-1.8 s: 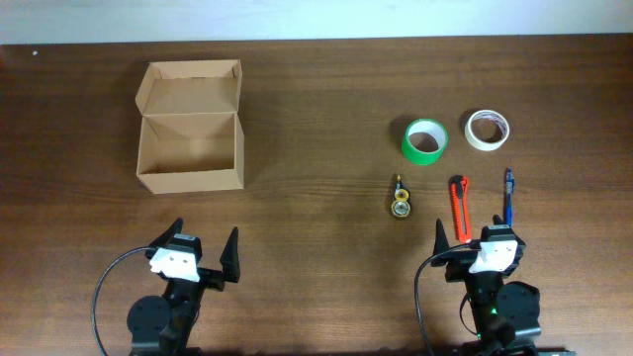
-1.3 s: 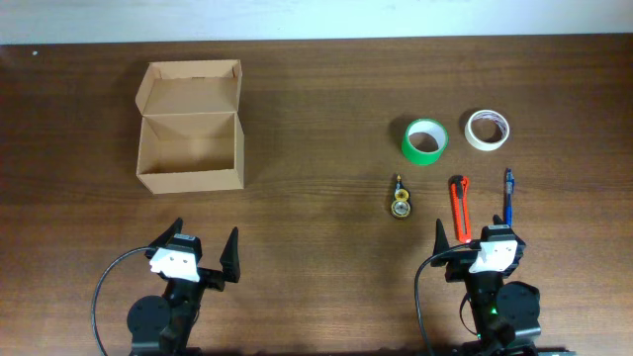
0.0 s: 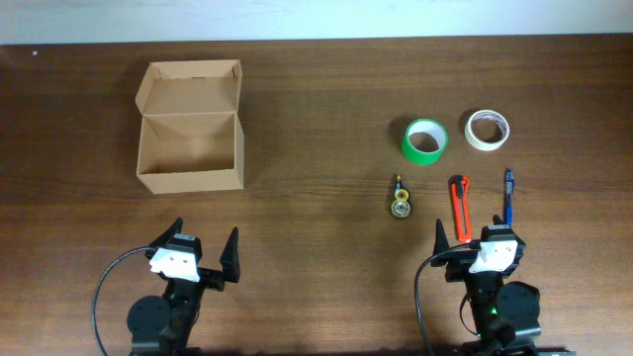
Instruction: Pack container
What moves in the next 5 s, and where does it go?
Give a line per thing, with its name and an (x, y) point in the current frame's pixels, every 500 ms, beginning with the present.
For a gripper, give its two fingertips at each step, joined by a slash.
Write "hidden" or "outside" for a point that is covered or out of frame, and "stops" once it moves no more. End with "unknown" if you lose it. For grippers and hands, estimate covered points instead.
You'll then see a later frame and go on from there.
robot's left gripper: (183, 222)/(234, 229) (183, 222)/(234, 229) (183, 222)/(234, 229) (184, 221)/(234, 229) (171, 188)/(226, 195) (156, 113)/(211, 122) (154, 106)/(209, 116) (161, 117)/(213, 125) (175, 147)/(223, 151) (210, 140)/(249, 148) (194, 131)/(238, 129)
robot's right gripper: (440, 221)/(493, 217) (440, 221)/(493, 217) (440, 221)/(493, 217) (440, 221)/(493, 217) (450, 215)/(505, 214) (473, 173)/(534, 175) (582, 117)/outside (564, 137)/(617, 162) (555, 143)/(605, 167) stops

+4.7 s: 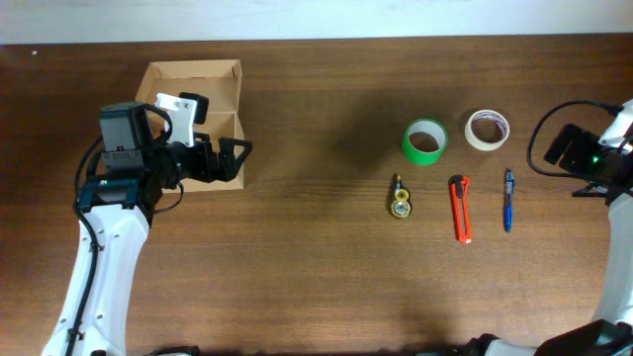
open cardboard box: (190, 127) (190, 127) (190, 127) (190, 127) (192, 126) (207, 112) (249, 71) (286, 90) (310, 119) (312, 119) (312, 126)
robot's left gripper: (207, 142)/(247, 146) (201, 115)/(247, 117) (211, 128)/(242, 130) (219, 136)/(249, 137) (239, 148)/(239, 148) (255, 141)/(255, 141) (301, 103)/(301, 103) (346, 125)/(346, 125) (358, 149)/(358, 149) (359, 149)/(359, 149) (345, 152)/(370, 152)

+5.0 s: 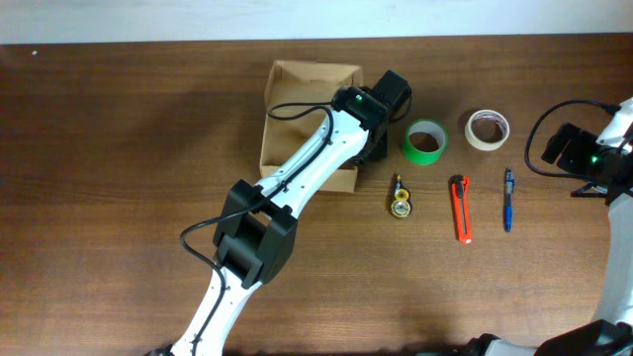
green tape roll: (424, 141) (424, 141) (424, 141) (424, 141) (424, 141) (424, 141) (424, 141) (424, 141) (423, 144) (421, 149) (436, 112)
robot's left gripper: (345, 152)/(370, 152) (340, 120)/(375, 122) (242, 50)/(293, 49) (94, 61)/(148, 46) (75, 88)/(133, 74) (57, 95)/(116, 78) stops
robot's right gripper: (551, 142)/(600, 166) (551, 142)/(600, 166) (542, 135)/(585, 156) (479, 140)/(523, 150) (458, 123)/(504, 123) (441, 133)/(472, 134) (435, 136)/(462, 137) (430, 141)/(454, 143) (431, 149)/(445, 150) (441, 151)/(441, 151) (462, 112)/(462, 112)

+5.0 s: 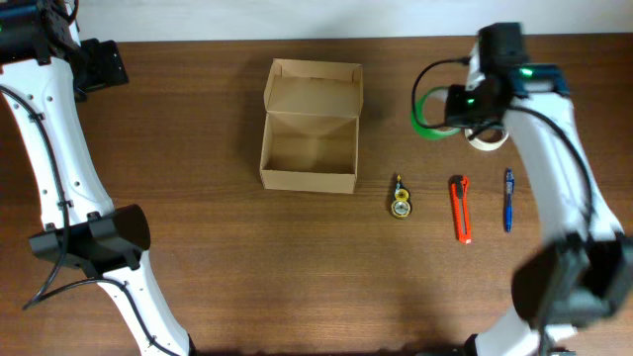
green tape roll: (436, 113) (388, 106) (338, 113) (321, 130) (296, 138) (296, 144) (297, 147) (294, 150) (290, 153) stops
robot's right gripper: (460, 114)/(460, 114) (397, 106)/(397, 106) (353, 105)/(353, 105) (333, 125)/(333, 125) (311, 127)/(312, 127) (311, 133)/(311, 133) (310, 135)/(310, 135) (308, 140)/(309, 140) (305, 143)/(312, 138) (303, 136)/(315, 128) (390, 86)/(409, 78)

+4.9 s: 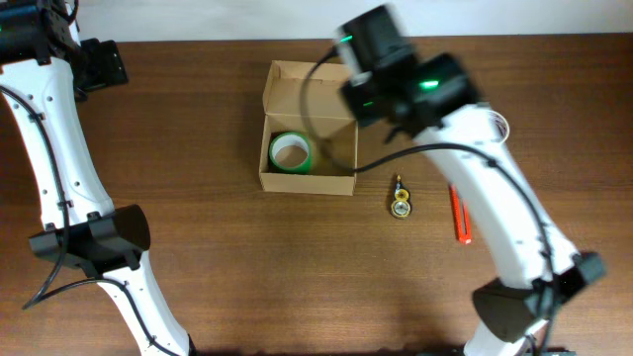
robot's right gripper: (366, 93)/(384, 83) (500, 104)/(521, 106) (477, 139)/(494, 142) (465, 134)/(485, 136) (456, 133)/(476, 134) (462, 115)/(484, 115) (468, 111)/(489, 111) (463, 124)/(484, 124) (465, 132)/(481, 133) (472, 140)/(472, 140) (471, 129)/(471, 129)

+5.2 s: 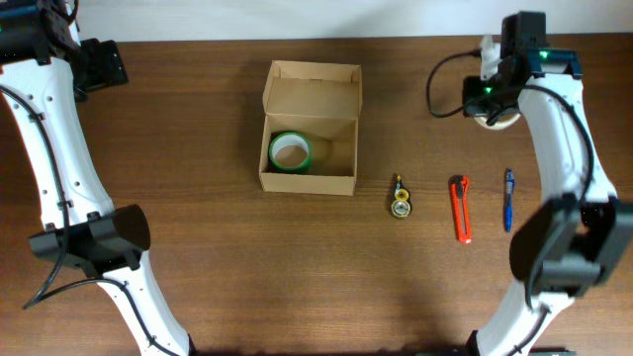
white tape roll: (497, 107) (411, 113) hidden hidden hidden hidden hidden (301, 152) (301, 152) hidden hidden
robot's right gripper: (471, 105)/(471, 105) (385, 118)/(386, 118) (333, 142)/(333, 142) (307, 154)/(308, 154) (286, 151)/(286, 151) (276, 133)/(276, 133) (287, 156)/(287, 156) (289, 164)/(289, 163) (280, 150)/(280, 150) (278, 152)/(278, 152) (275, 157)/(276, 157)

